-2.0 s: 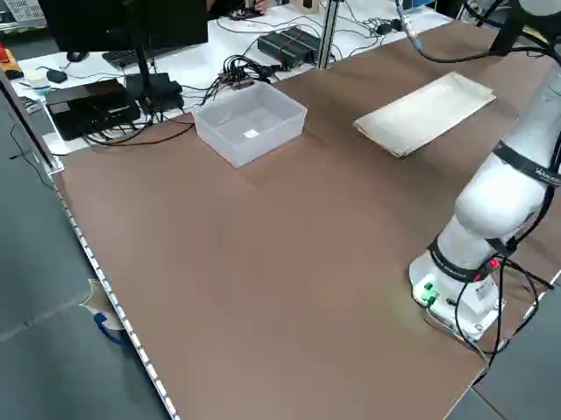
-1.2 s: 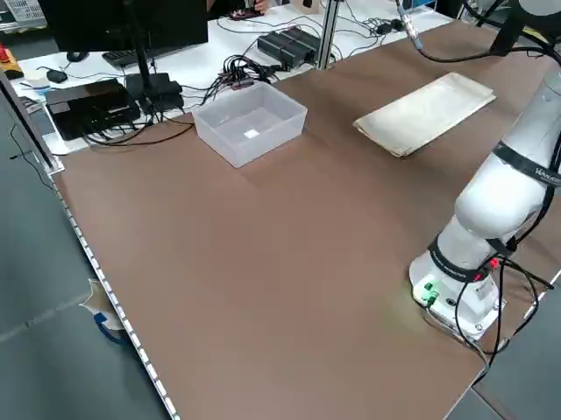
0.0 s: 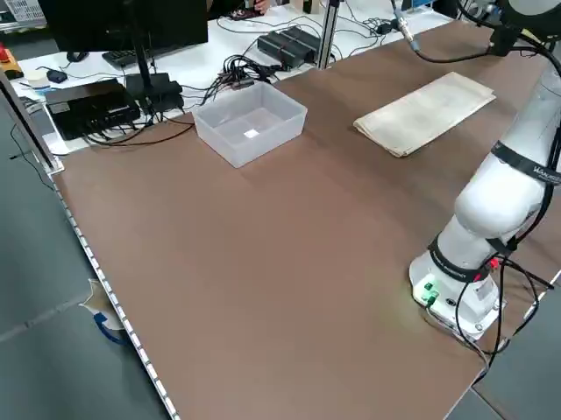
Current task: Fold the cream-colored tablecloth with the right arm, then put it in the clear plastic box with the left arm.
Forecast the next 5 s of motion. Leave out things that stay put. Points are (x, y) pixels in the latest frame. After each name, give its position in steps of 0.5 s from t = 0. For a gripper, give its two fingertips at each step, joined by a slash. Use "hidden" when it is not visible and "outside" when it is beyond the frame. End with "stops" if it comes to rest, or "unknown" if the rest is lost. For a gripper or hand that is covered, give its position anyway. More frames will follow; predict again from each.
cream-colored tablecloth: (425, 114) (425, 114) (425, 114) (425, 114) (425, 114) (425, 114) (425, 114) (426, 113) (427, 110) (428, 108) (435, 101)
right gripper: (497, 54)/(503, 57) (479, 72)/(487, 74) (474, 78)/(481, 79) (471, 80)/(478, 81) (468, 82)/(474, 84) (467, 83)/(472, 85) (467, 85)/(471, 86) (467, 82)/(470, 83) (468, 73)/(471, 74) (469, 64)/(472, 65) (476, 47)/(479, 48)

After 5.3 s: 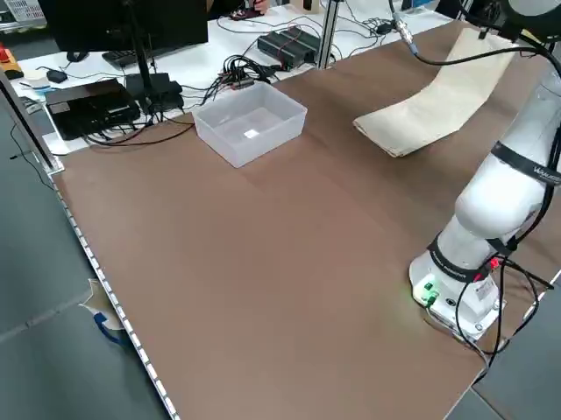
cream-colored tablecloth: (440, 97) (439, 94) (437, 94) (431, 97) (425, 101) (419, 106) (413, 112) (408, 117) (404, 123) stops
right gripper: (480, 38)/(483, 39) (478, 31)/(480, 32) (468, 34)/(471, 35) (454, 43)/(456, 44) (440, 51)/(443, 52) (428, 61)/(431, 63) (419, 73)/(422, 75) (410, 85)/(413, 87) (404, 86)/(412, 93) (406, 78)/(417, 85) (413, 64)/(425, 68)

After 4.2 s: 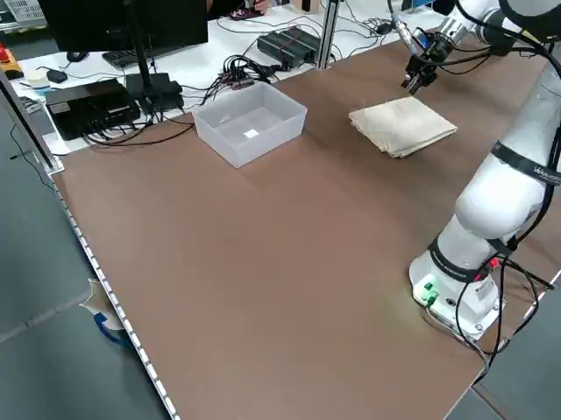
left gripper: outside outside (343, 83)/(368, 71) (341, 94)/(366, 82) (338, 111)/(362, 100) (351, 123)/(371, 107) (359, 131)/(377, 113) (361, 133)/(378, 117) (363, 135)/(378, 120) (366, 134)/(377, 123) (369, 128)/(372, 126)
right gripper: (402, 86)/(412, 94) (409, 72)/(420, 78) (415, 59)/(429, 62) outside outside outside outside outside outside outside outside

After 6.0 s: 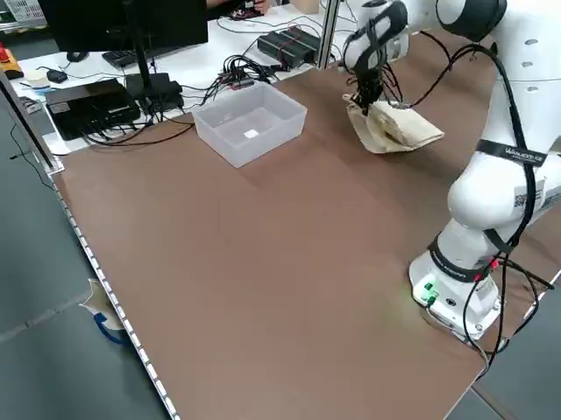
cream-colored tablecloth: (392, 125) (394, 123) (396, 120) (399, 118) (407, 120) (415, 123) (417, 123) stops
left gripper: (364, 115)/(367, 113) (375, 109)/(379, 108) (387, 104)/(390, 102) (398, 99)/(401, 97) (408, 101)/(411, 100) (417, 104)/(421, 103) (421, 105)/(428, 106) (424, 105)/(436, 109) (429, 105)/(448, 106) (433, 100)/(462, 96) (425, 85)/(456, 82)

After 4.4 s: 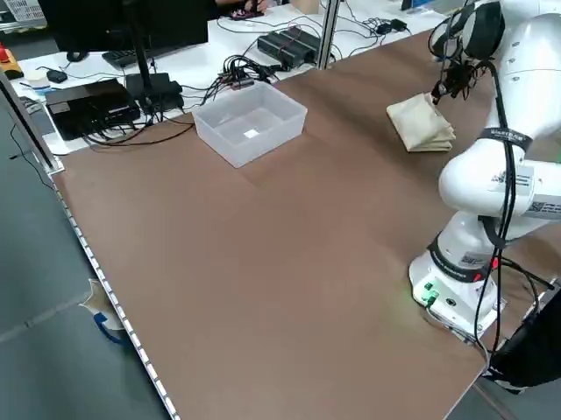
left gripper: (435, 103)/(464, 99) (427, 88)/(458, 85) (419, 73)/(451, 70) (417, 72)/(447, 68) (413, 79)/(441, 74) (399, 86)/(428, 83) (385, 94)/(415, 91) (384, 106)/(414, 102) (383, 119)/(412, 113) (387, 127)/(415, 119) (394, 129)/(417, 120)

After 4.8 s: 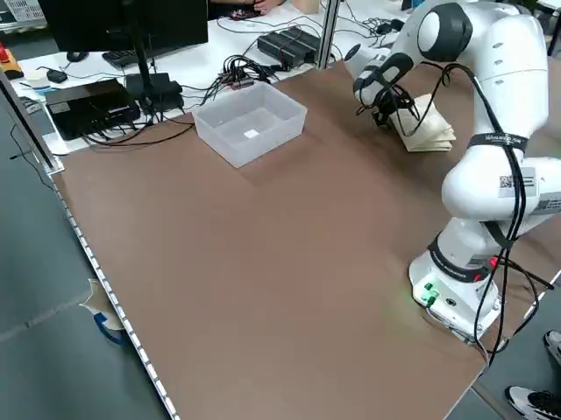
cream-colored tablecloth: (422, 123) (425, 124) (427, 125) (430, 125) (430, 123) (428, 118) (420, 108) (408, 95) (379, 90) (345, 88) (325, 86)
left gripper: (392, 129)/(418, 120) (397, 129)/(416, 120) (402, 128)/(415, 121) (408, 128)/(413, 122) (408, 121)/(412, 116) (406, 108)/(411, 104) (398, 92)/(403, 88) (385, 76)/(390, 72) (358, 67)/(363, 63) (328, 61)/(333, 56) (309, 57)/(315, 52)

